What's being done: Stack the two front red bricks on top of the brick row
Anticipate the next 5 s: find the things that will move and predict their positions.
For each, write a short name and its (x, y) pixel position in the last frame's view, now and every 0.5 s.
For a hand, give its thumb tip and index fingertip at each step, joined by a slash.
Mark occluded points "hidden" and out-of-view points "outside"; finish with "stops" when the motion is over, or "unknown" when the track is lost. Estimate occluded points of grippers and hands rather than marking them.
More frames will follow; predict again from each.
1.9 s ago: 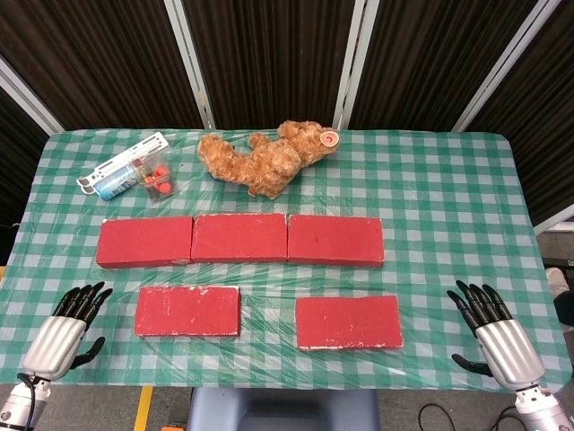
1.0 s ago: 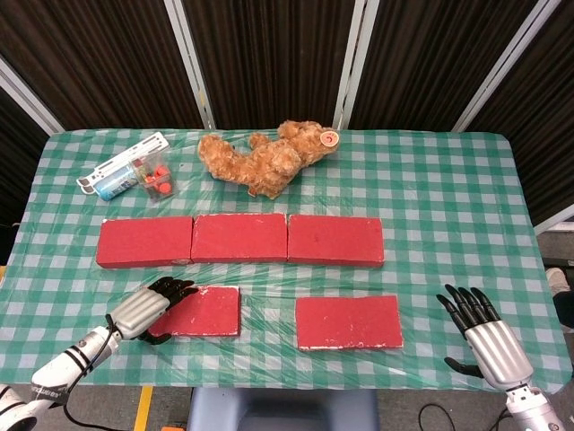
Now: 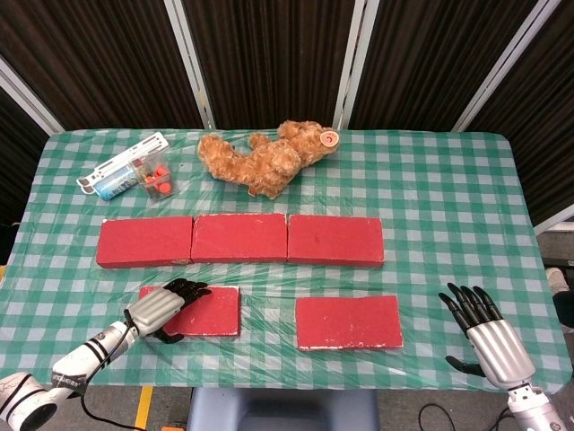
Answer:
red brick: (187, 311) (187, 311) (187, 311) (187, 312) (187, 310) (186, 310) (182, 305) (190, 268) (194, 235) stops
left robot hand: (183, 336)/(211, 292) (182, 336)/(211, 292) (181, 337)/(209, 293) (181, 337)/(209, 291) (182, 335)/(210, 288) (181, 335)/(209, 289) (178, 331)/(204, 285) (184, 296)/(208, 249) (191, 261)/(214, 216) (193, 255)/(215, 212) (193, 255)/(214, 213)
right robot hand: (447, 357)/(439, 294) (447, 357)/(439, 293) (447, 356)/(439, 293) (446, 357)/(439, 294) (446, 357)/(439, 295) (446, 358)/(439, 295) (446, 359)/(439, 296) (447, 356)/(441, 293) (454, 349)/(452, 286) (454, 346)/(453, 283) (453, 344)/(452, 282)

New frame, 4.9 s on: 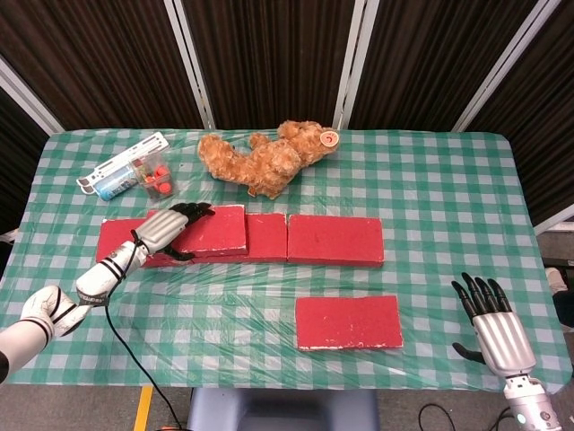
red brick: (348, 322) (348, 322) (348, 322) (348, 322) (348, 322) (348, 322) (348, 322) (348, 322) (347, 322) (345, 319) (337, 290)
left robot hand: (194, 255)/(214, 213) (192, 256)/(212, 214) (192, 260)/(213, 216) (190, 260)/(212, 216) (188, 260)/(210, 216) (187, 261)/(210, 216) (161, 275)/(178, 227) (121, 302)/(129, 251) (103, 312)/(107, 261) (101, 311)/(104, 260) (100, 309)/(103, 258)
right robot hand: (453, 344)/(452, 282) (454, 344)/(453, 282) (454, 344)/(454, 282) (454, 344)/(454, 282) (455, 344)/(455, 282) (454, 344)/(454, 282) (440, 349)/(434, 288) (399, 352)/(382, 293) (367, 351)/(347, 293) (357, 349)/(340, 291) (347, 320)/(332, 260)

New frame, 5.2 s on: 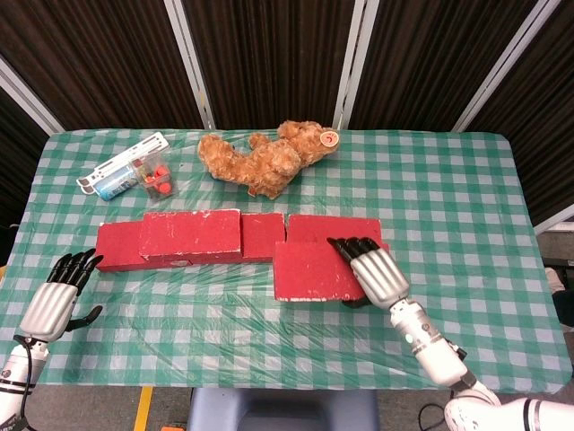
red brick: (333, 271) (315, 211) (302, 224) (299, 227) (296, 230) (293, 232) stops
left robot hand: (100, 307)/(102, 257) (99, 301)/(100, 251) (94, 297)/(93, 248) (94, 297)/(93, 248) (95, 297)/(94, 248) (93, 297)/(93, 247) (93, 297)/(93, 247) (92, 297)/(92, 247) (92, 297)/(91, 246) (94, 298)/(93, 247) (98, 300)/(99, 250)
right robot hand: (343, 302)/(327, 240) (327, 239)/(309, 181) (315, 248)/(296, 196) (311, 252)/(295, 199) (308, 255)/(291, 203) (304, 258)/(288, 205) (302, 259)/(287, 206) (302, 259)/(287, 205) (303, 259)/(288, 205) (319, 256)/(304, 199) (369, 261)/(355, 206)

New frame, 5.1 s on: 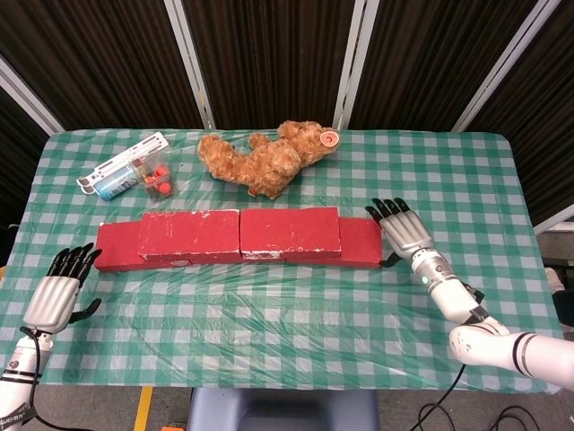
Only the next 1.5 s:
right robot hand: (380, 263)/(366, 208) (361, 277)/(344, 227) (355, 278)/(339, 227) (377, 279)/(365, 224)

